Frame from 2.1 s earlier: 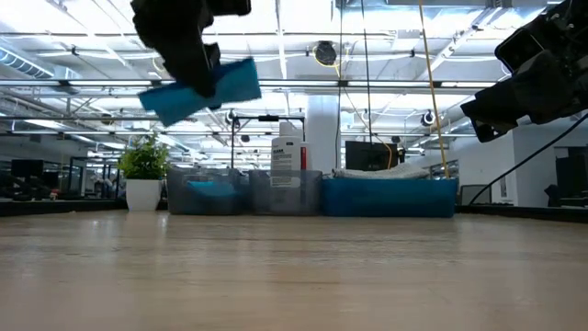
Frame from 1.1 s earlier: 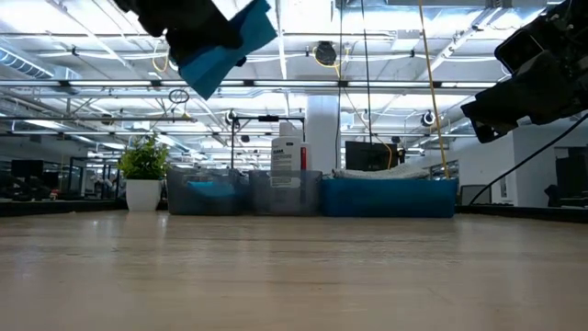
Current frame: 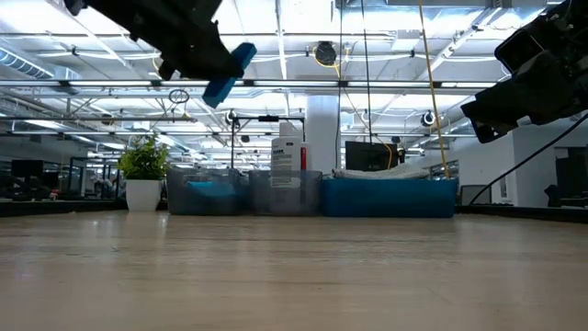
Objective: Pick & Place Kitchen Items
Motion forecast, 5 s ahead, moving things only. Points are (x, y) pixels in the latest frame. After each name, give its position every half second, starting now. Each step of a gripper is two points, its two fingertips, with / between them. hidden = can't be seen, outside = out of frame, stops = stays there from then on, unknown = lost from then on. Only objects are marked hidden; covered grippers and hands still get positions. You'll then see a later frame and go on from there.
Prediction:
blue sponge: (230, 74) (227, 87) (225, 94) (221, 101) (217, 110) (216, 147) (214, 171) (213, 180) stops
robot's left gripper: (236, 78)/(243, 72) (232, 91)/(241, 87) (228, 95)/(237, 92) (220, 101)/(230, 98) (215, 107)/(225, 105) (220, 144)/(231, 144) (216, 162)/(234, 160) (212, 165)/(240, 162) (209, 93)/(228, 71) (149, 60)/(160, 32) (148, 120)/(152, 88)

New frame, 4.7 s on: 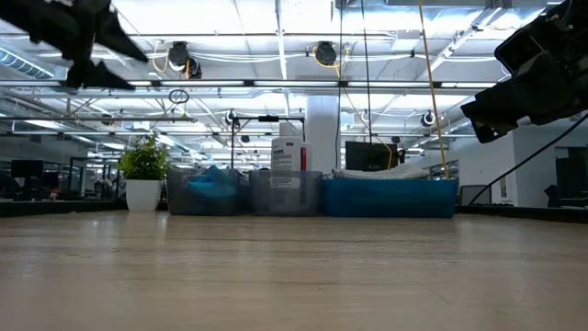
robot's left gripper: (138, 87)/(151, 60) (156, 101)/(146, 68) (154, 100)/(144, 78) (155, 97)/(146, 83) stops
robot's right gripper: (474, 124)/(463, 131) (474, 124)/(463, 131) (470, 95)/(459, 103) (481, 87)/(470, 92) (479, 99)/(468, 103) stops

